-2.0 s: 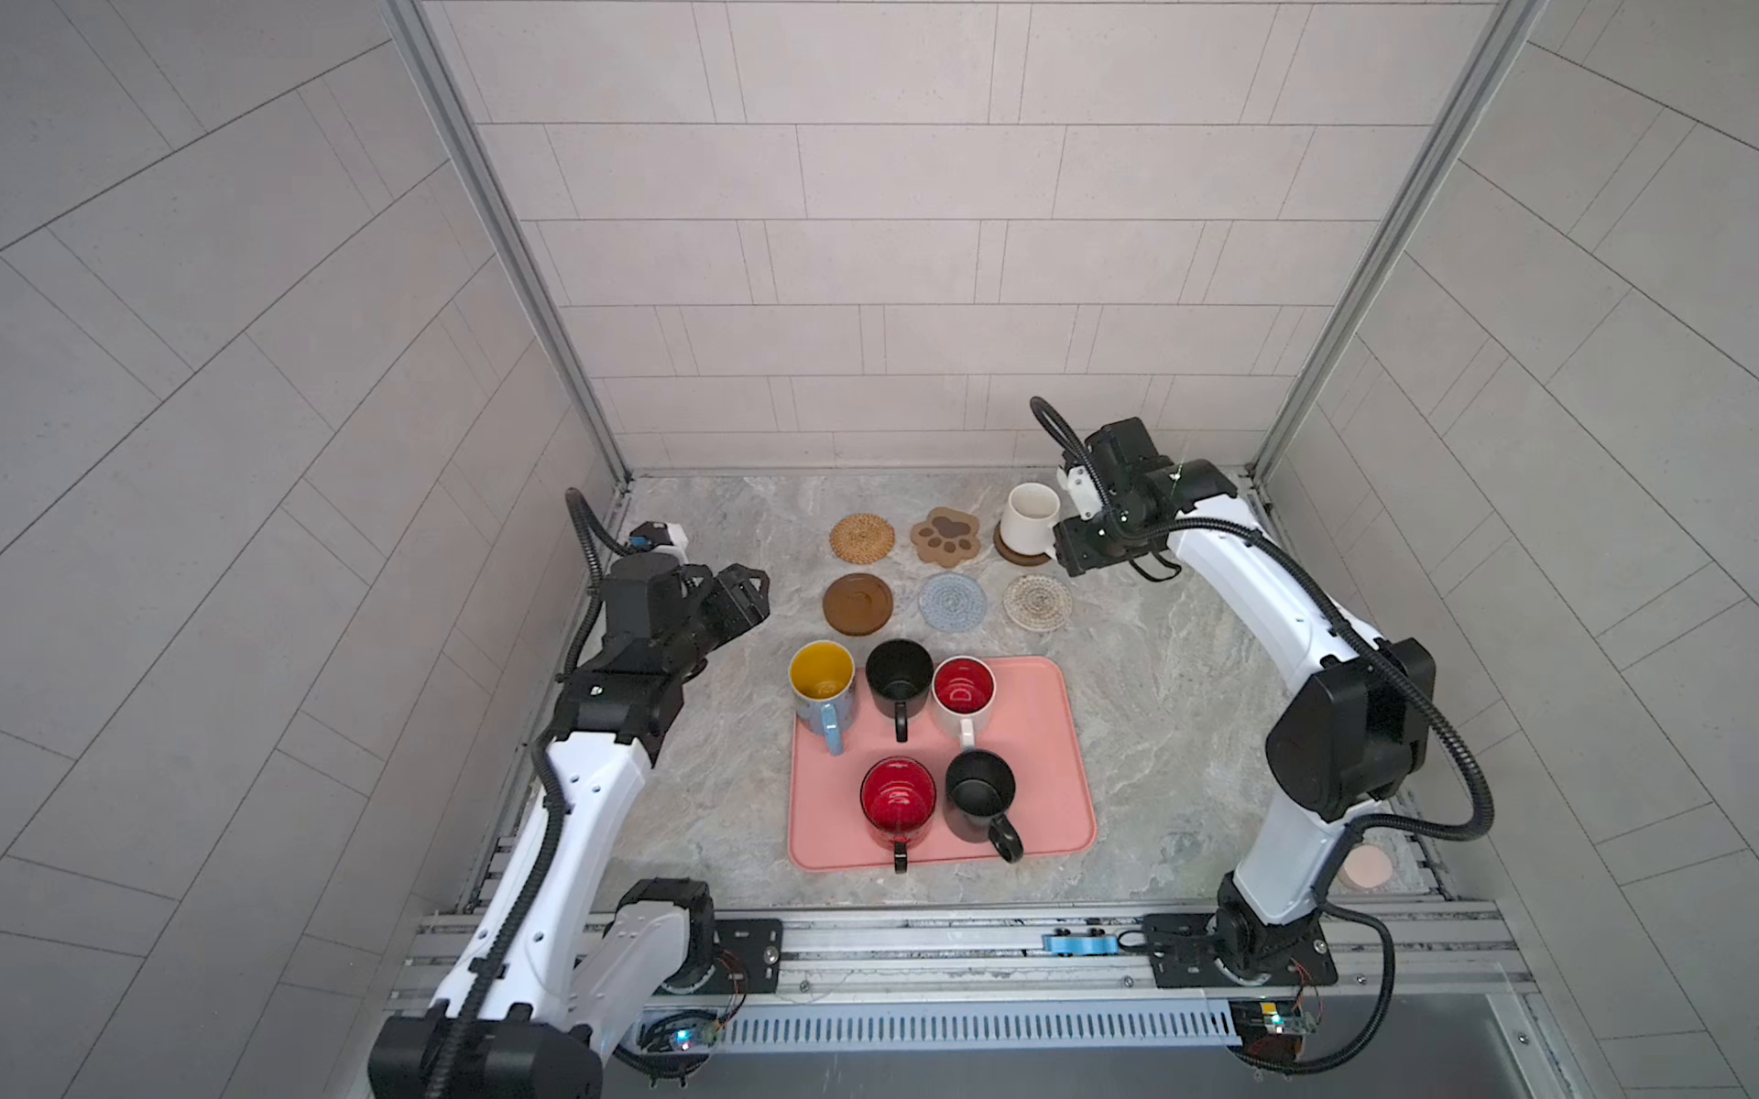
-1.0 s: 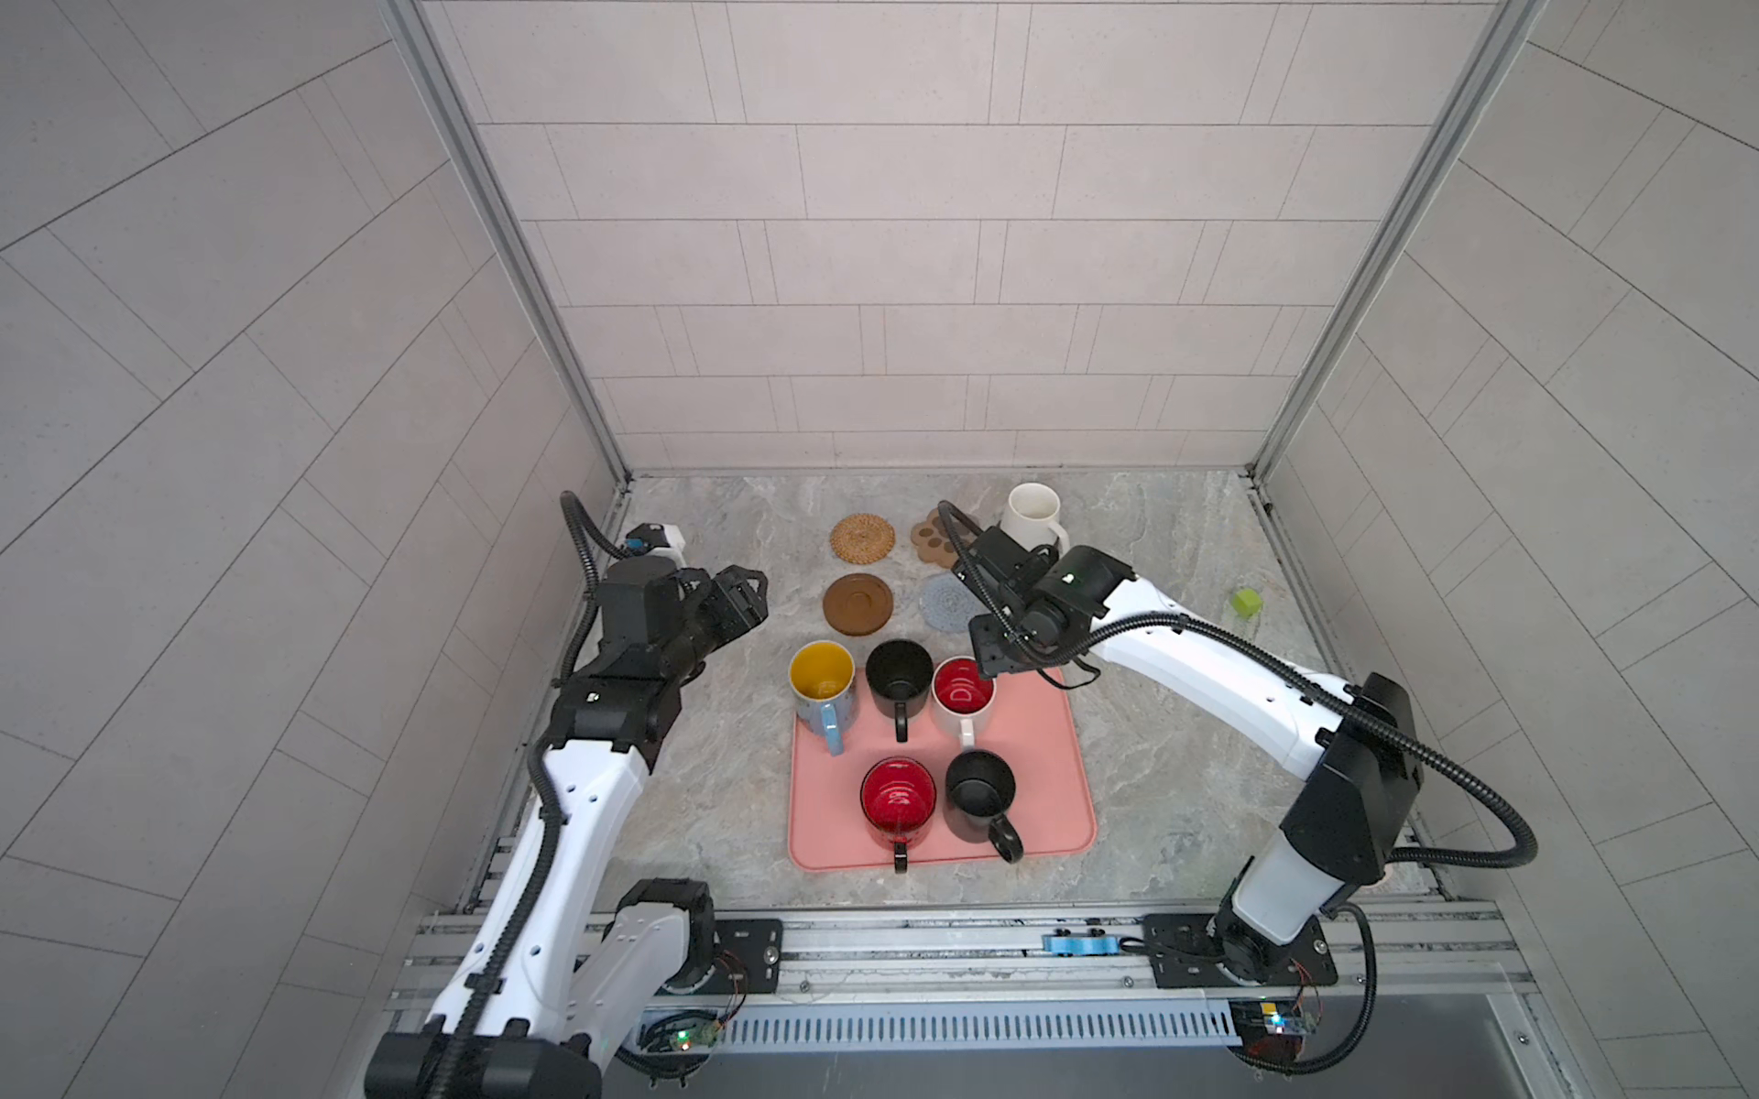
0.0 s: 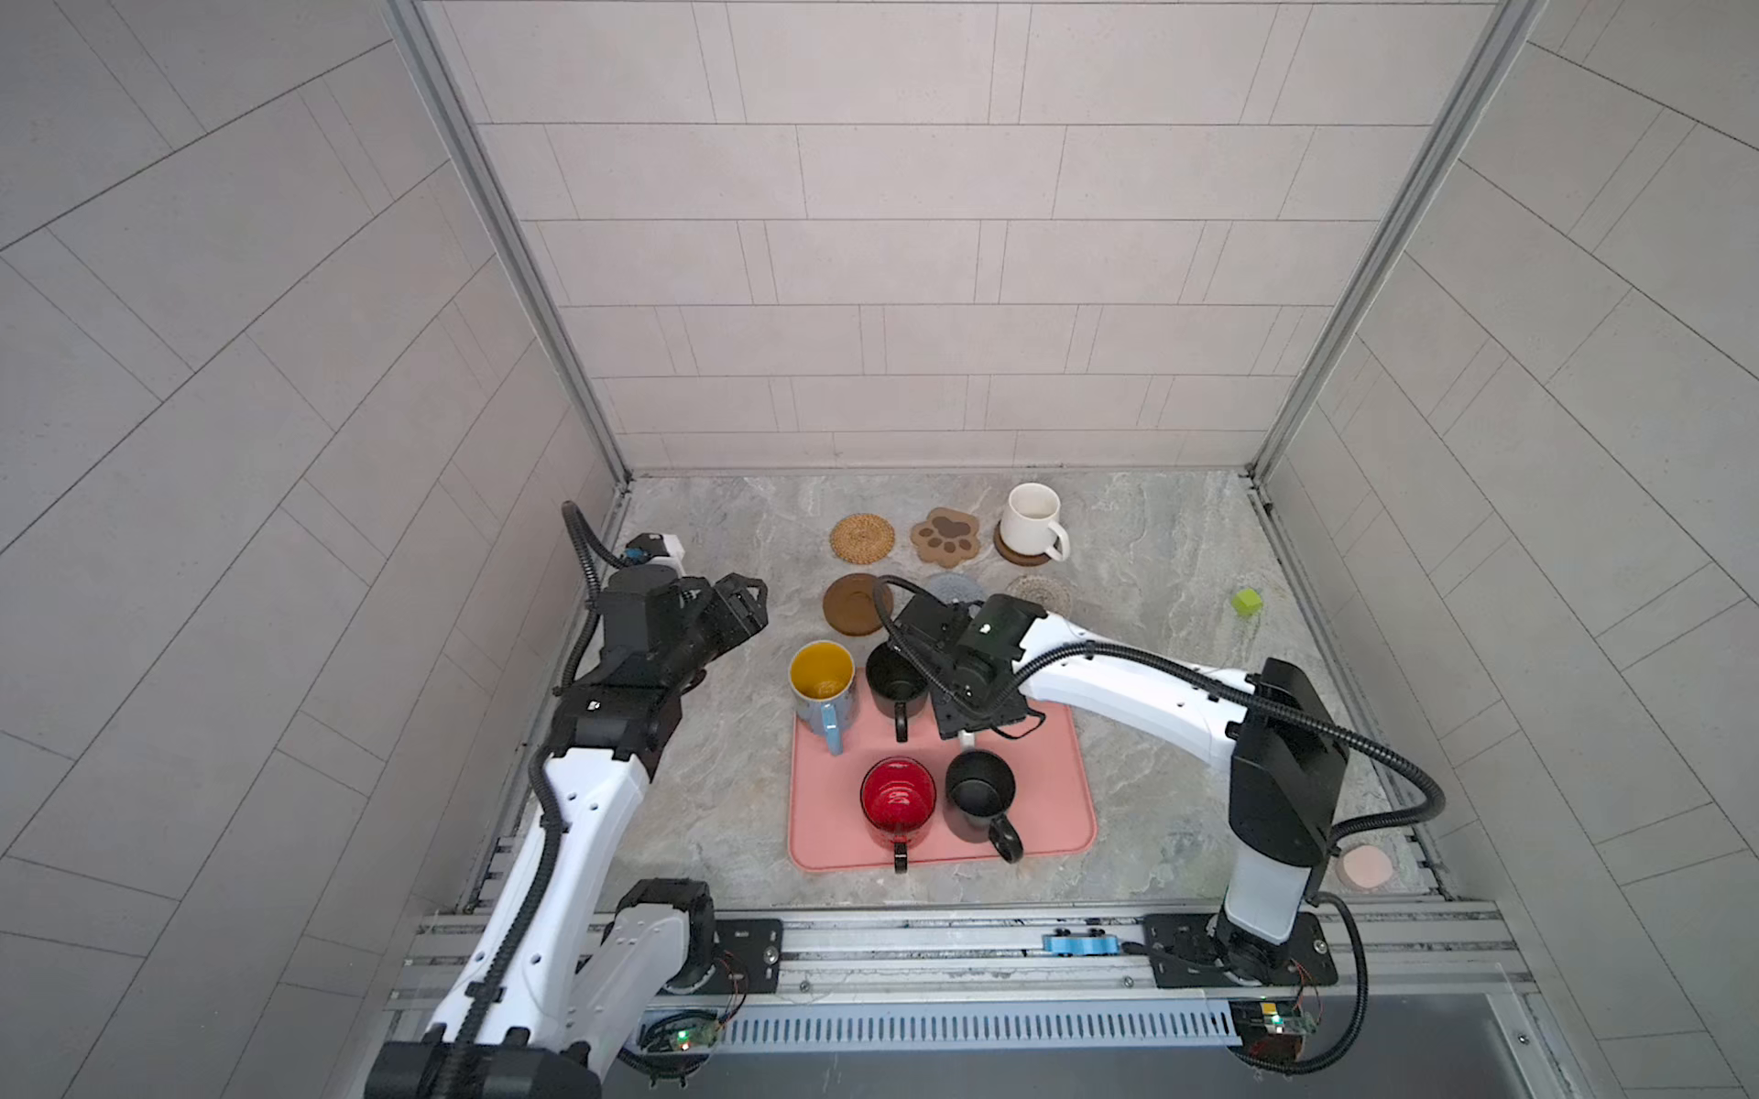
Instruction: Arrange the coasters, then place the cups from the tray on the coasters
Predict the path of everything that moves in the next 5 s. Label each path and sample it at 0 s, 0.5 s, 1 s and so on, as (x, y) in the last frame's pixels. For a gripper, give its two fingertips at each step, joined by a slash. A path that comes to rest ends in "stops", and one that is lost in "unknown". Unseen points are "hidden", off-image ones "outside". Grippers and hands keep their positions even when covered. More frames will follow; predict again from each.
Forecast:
white mug with red interior: (962, 698) hidden hidden hidden (970, 681) (970, 677) (970, 673) (979, 677) (984, 679) (983, 668) (975, 636)
right gripper: (951, 723)/(984, 714) (958, 724)/(983, 716) (965, 725)/(982, 718) (971, 724)/(982, 719) (981, 709)/(992, 703) (983, 706)/(994, 700) (984, 703)/(995, 698) (993, 709)/(1003, 703) (998, 712)/(1009, 706) (997, 703)/(1008, 697) (988, 674)/(999, 669)

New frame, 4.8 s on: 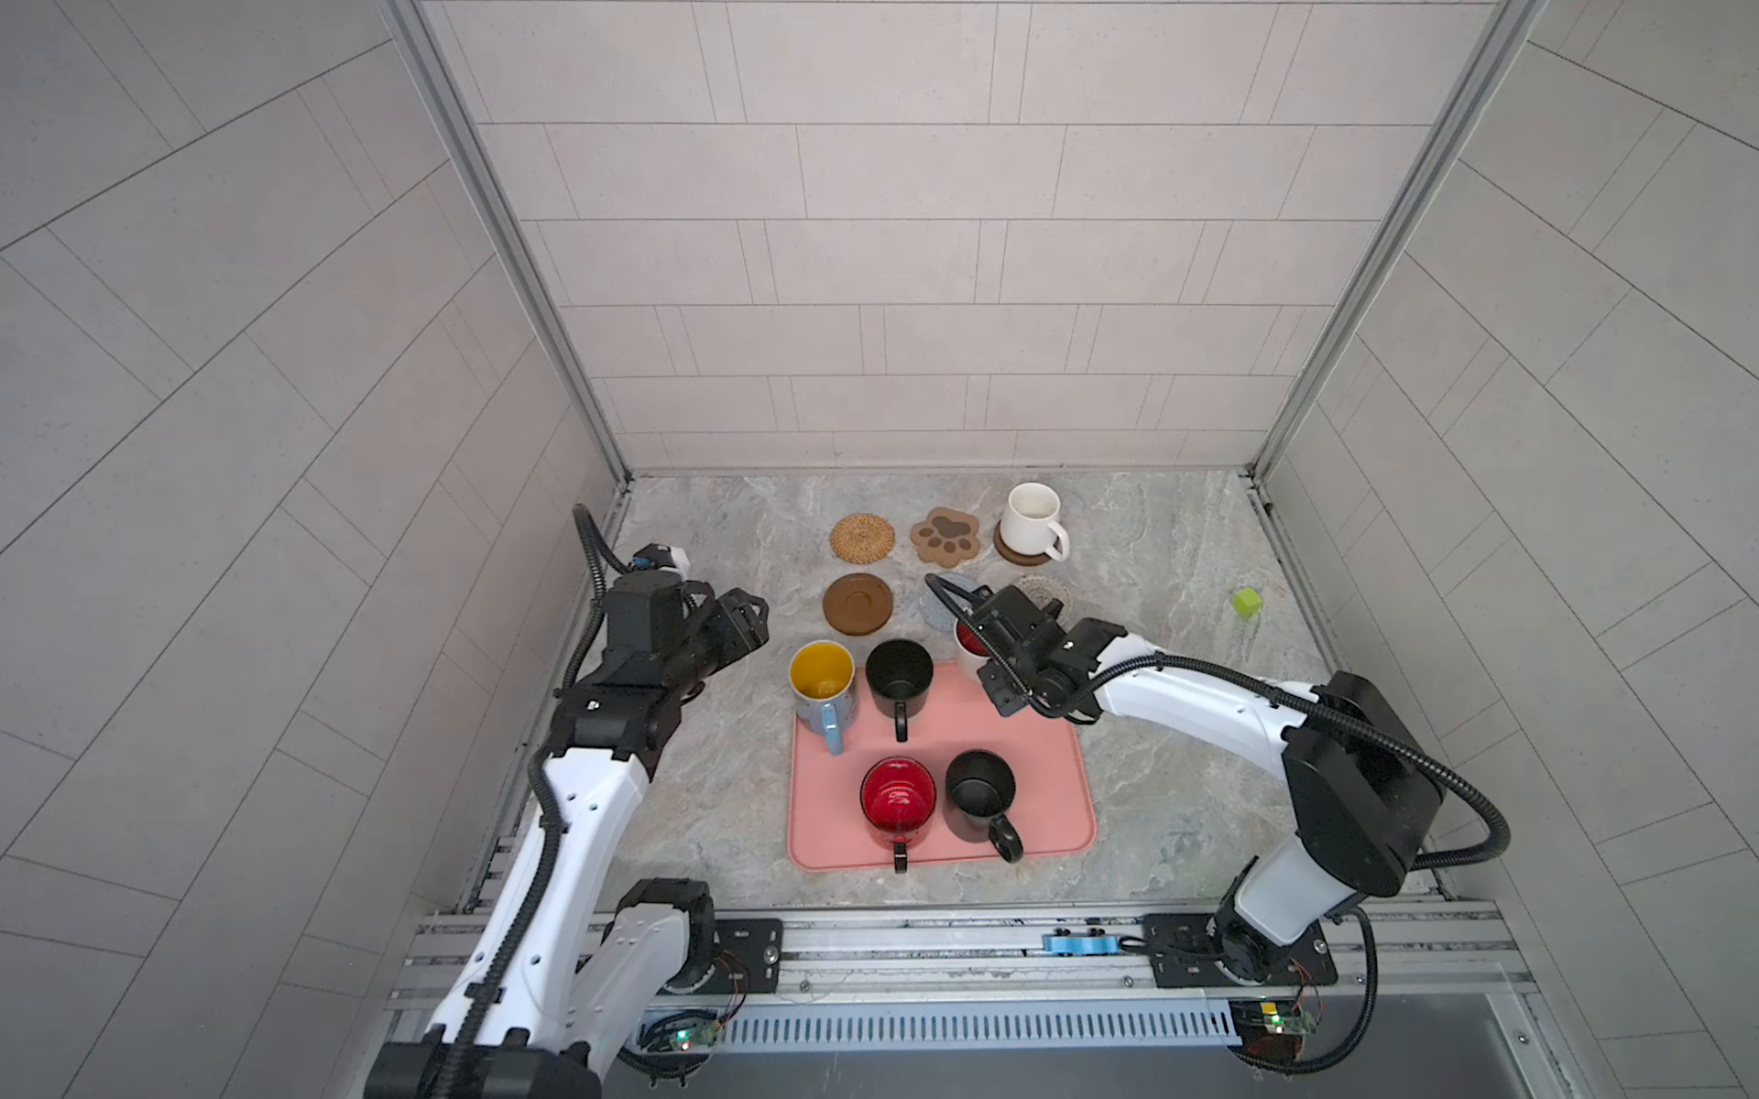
white mug with red interior: (981, 651) (965, 613) (956, 577) (948, 549) (947, 538) (946, 527) stops
right gripper: (995, 690)/(1006, 684) (979, 651)/(989, 646) (970, 610)/(981, 604) (962, 580)/(973, 574) (959, 566)/(970, 560) (957, 552)/(968, 547) (958, 545)/(970, 540) (957, 549)/(968, 543) (955, 549)/(969, 543) (952, 549)/(973, 539) (950, 548)/(981, 534)

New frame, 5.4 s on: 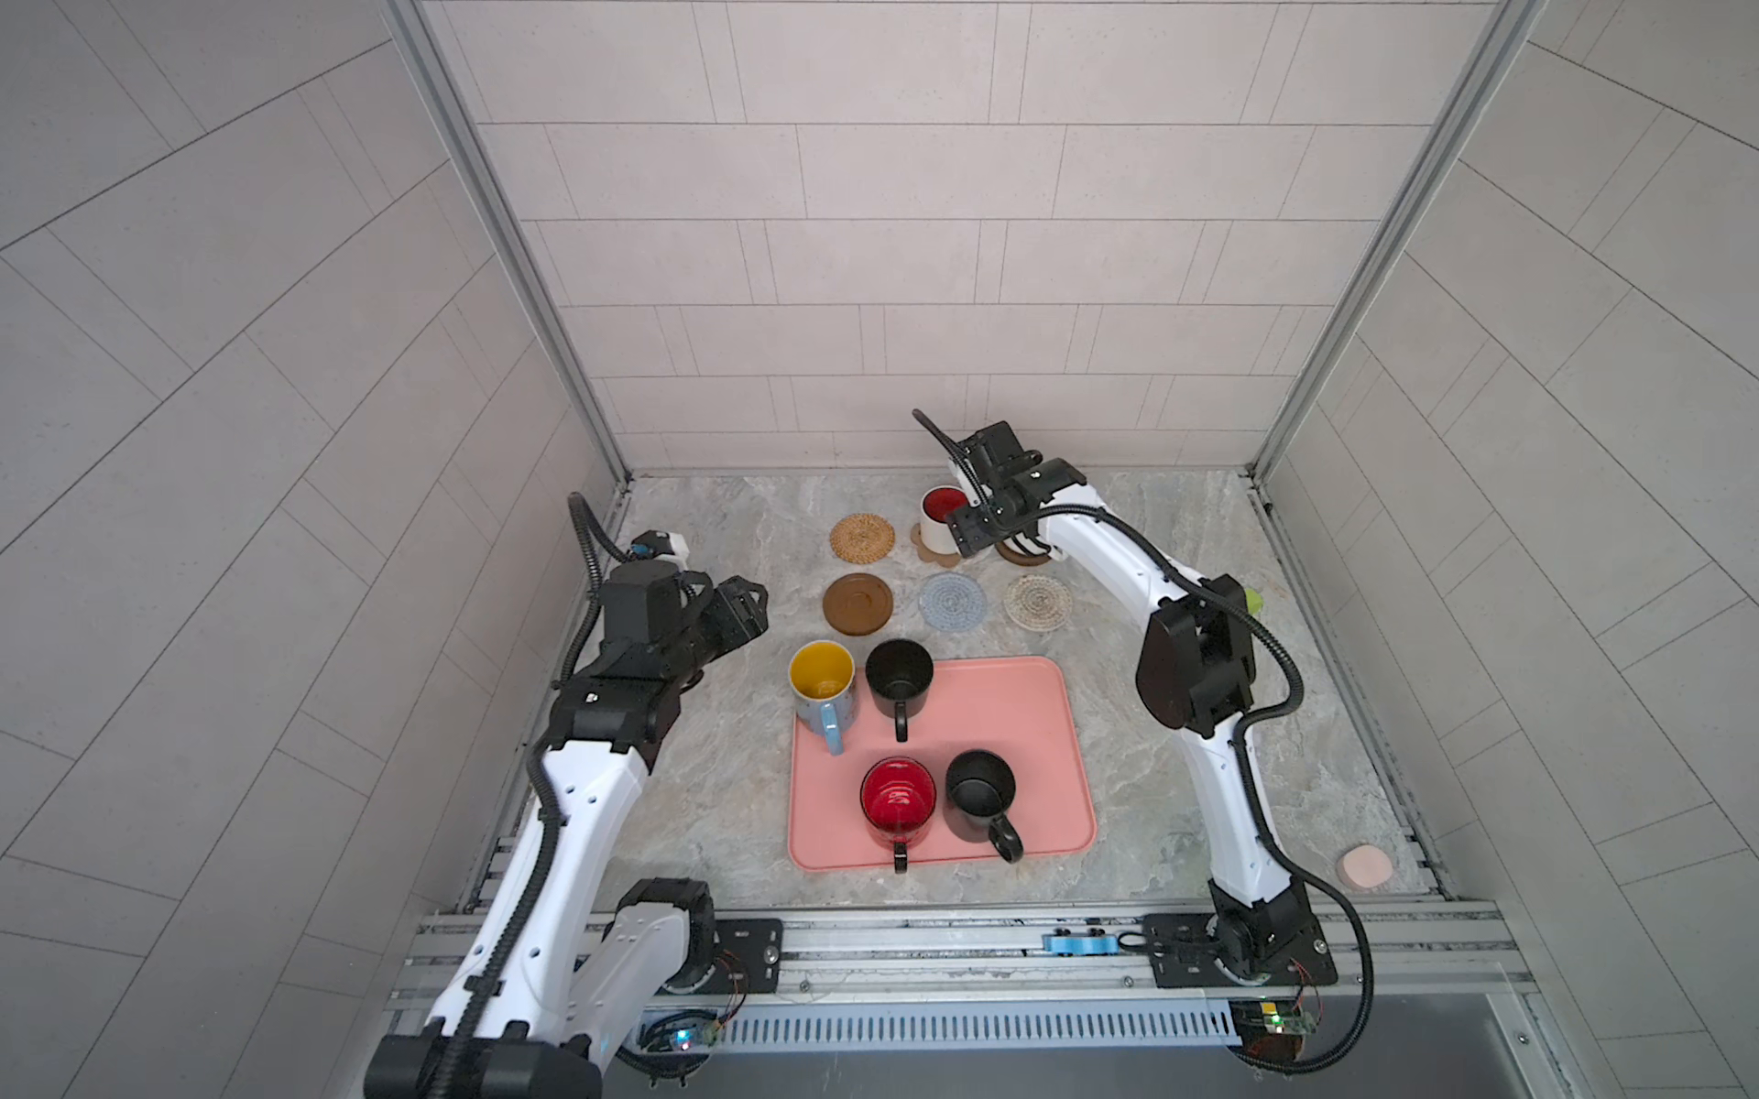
left gripper: (737, 593)/(761, 615) (734, 598)/(759, 620) (734, 603)/(759, 625) (734, 608)/(759, 630) (739, 621)/(764, 643) (815, 671)/(835, 694) (869, 712)/(903, 717) (881, 714)/(920, 715) stops
right gripper: (954, 544)/(987, 530) (944, 563)/(977, 552) (924, 617)/(959, 608) (902, 668)/(938, 660) (900, 692)/(934, 684) (948, 675)/(981, 667) (1060, 669)/(1090, 655) (1092, 686)/(1117, 664) stops

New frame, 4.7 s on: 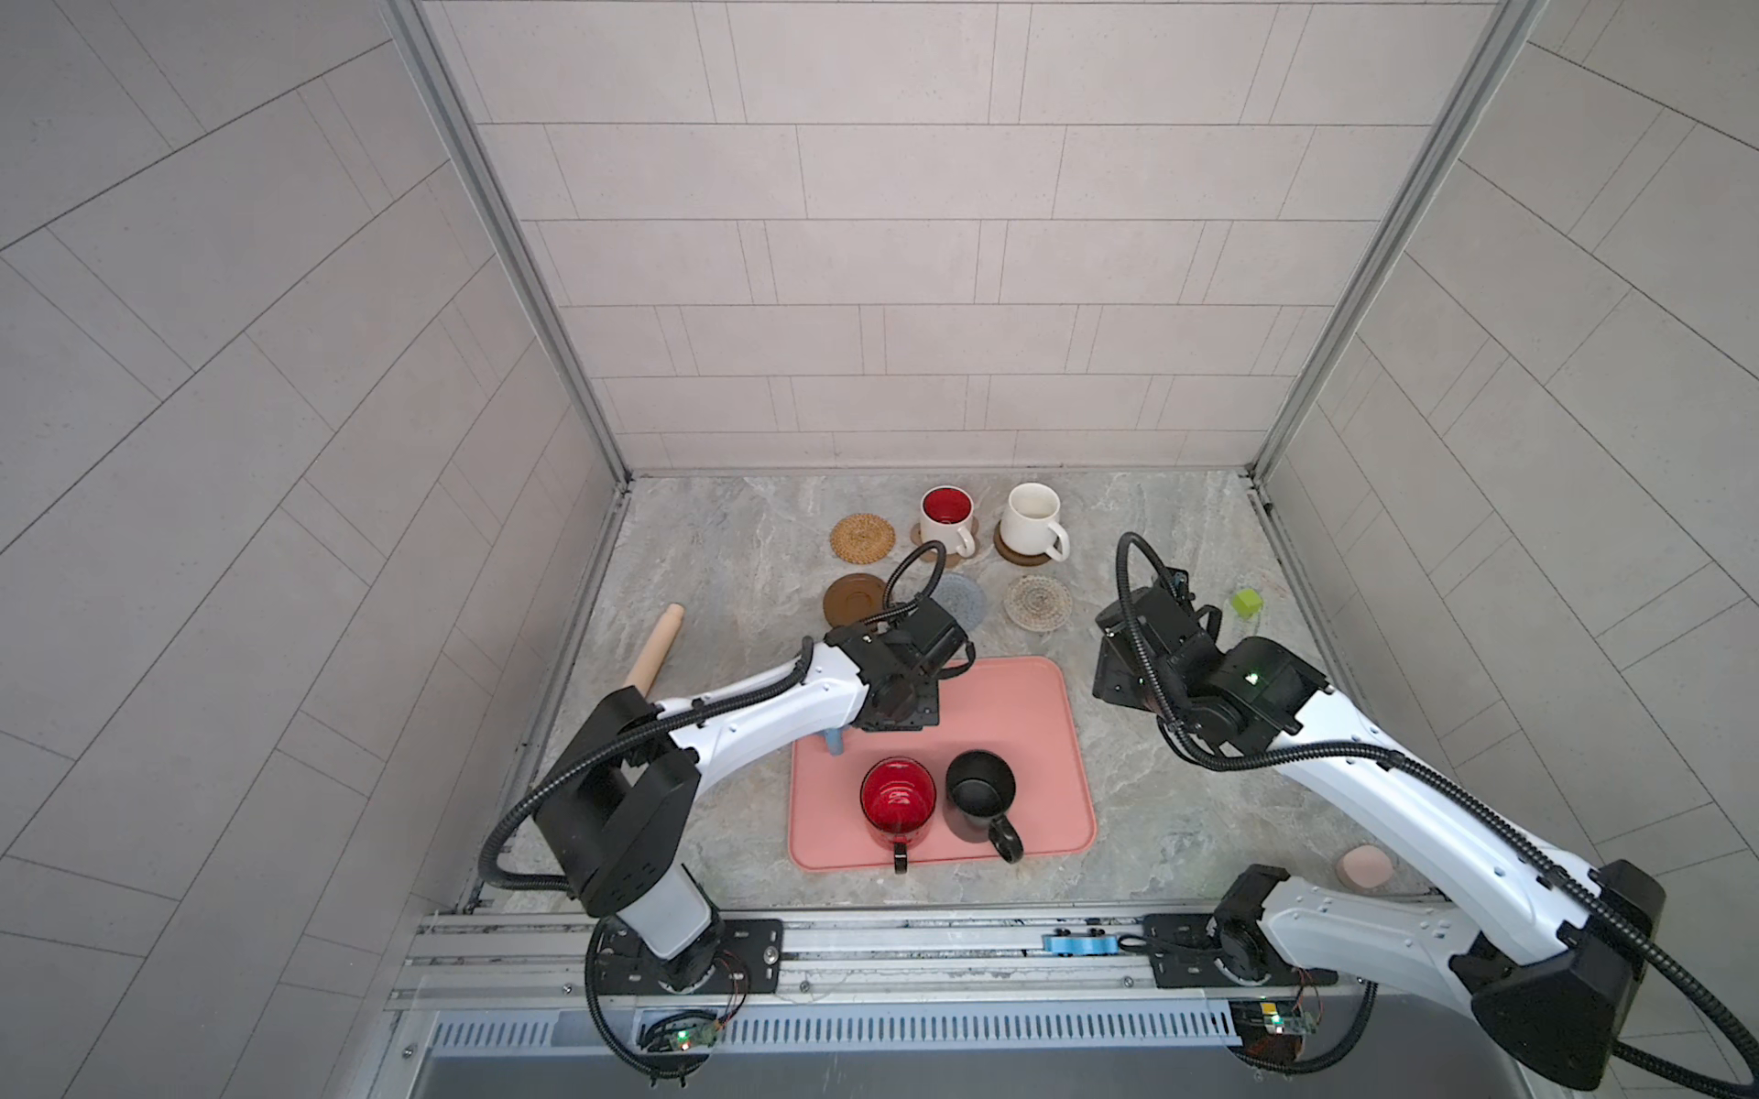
left gripper: (890, 712)/(918, 712) (892, 712)/(915, 712) (895, 710)/(911, 710) (897, 703)/(910, 704) (899, 692)/(910, 695) (899, 698)/(910, 701) (899, 702)/(910, 705) (899, 700)/(910, 703) (899, 696)/(910, 698) (899, 691)/(910, 693) (894, 660)/(905, 663)

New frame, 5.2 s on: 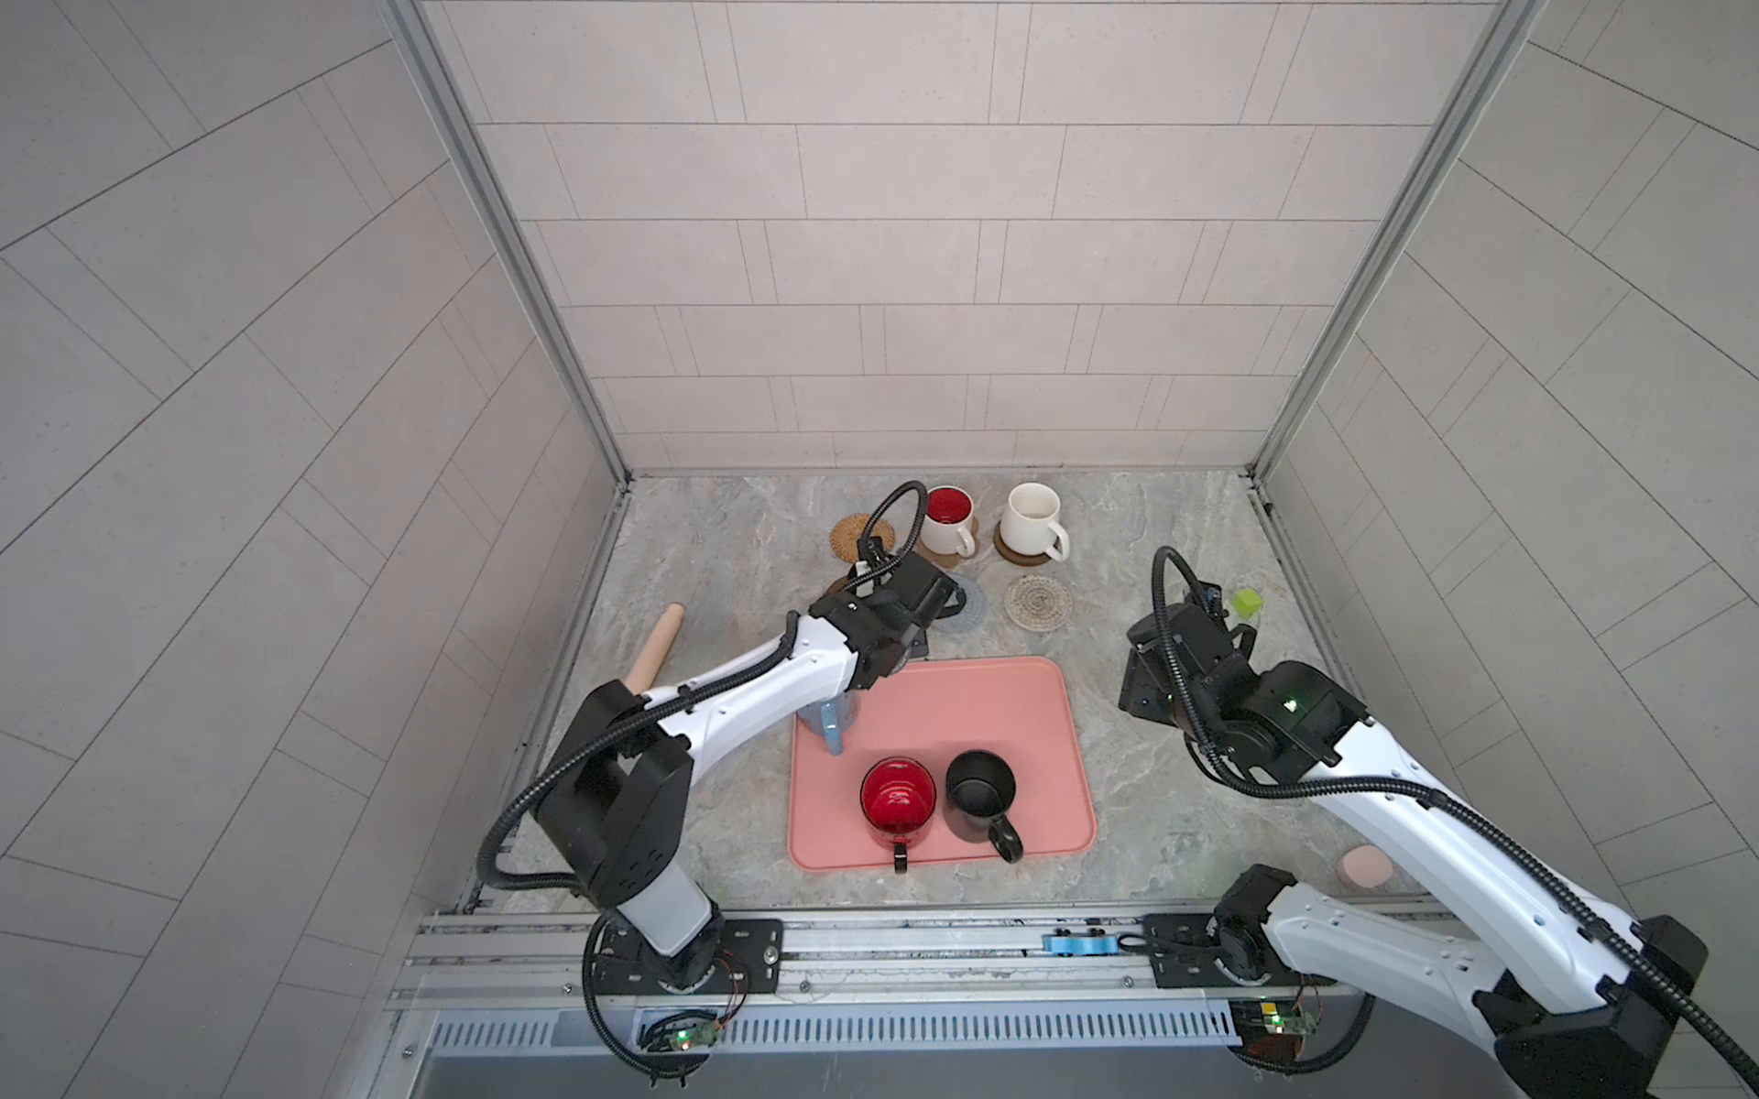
left gripper: (890, 640)/(901, 643) (888, 607)/(899, 610) (885, 574)/(896, 577) (882, 541)/(893, 544) (877, 533)/(888, 536) (877, 536)/(888, 539) (877, 538)/(888, 540) (875, 536)/(891, 540) stops

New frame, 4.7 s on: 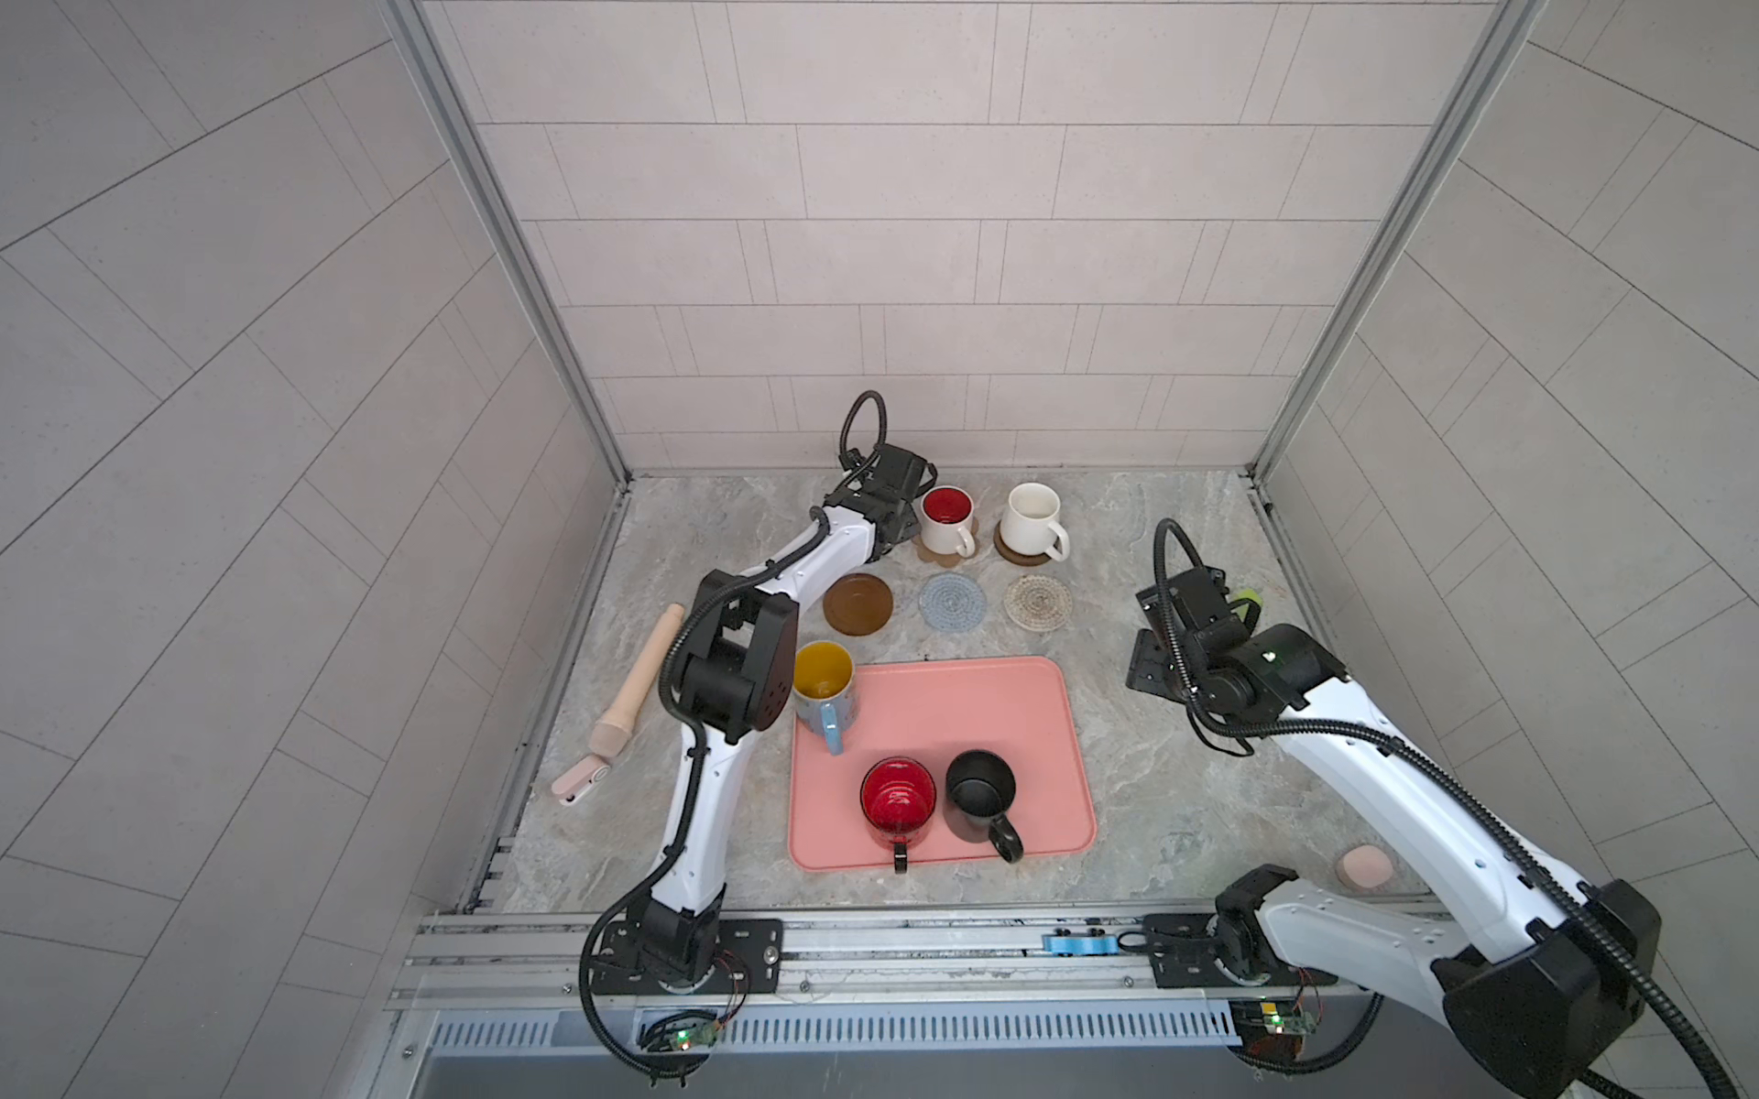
left gripper: (869, 530)/(901, 539) (862, 530)/(896, 540) (855, 530)/(890, 541) (814, 552)/(846, 567) (775, 573)/(805, 592) (769, 597)/(799, 616) (761, 602)/(792, 621) (760, 604)/(790, 623) (758, 609)/(788, 629) stops
right gripper: (1130, 679)/(1154, 657) (1128, 679)/(1153, 657) (1127, 679)/(1152, 657) (1079, 730)/(1096, 702) (1031, 782)/(1043, 749) (1000, 844)/(1023, 817) (997, 852)/(1025, 830) (995, 852)/(1020, 837) (996, 849)/(1014, 838) (999, 840)/(1010, 834) (1004, 817)/(1015, 812)

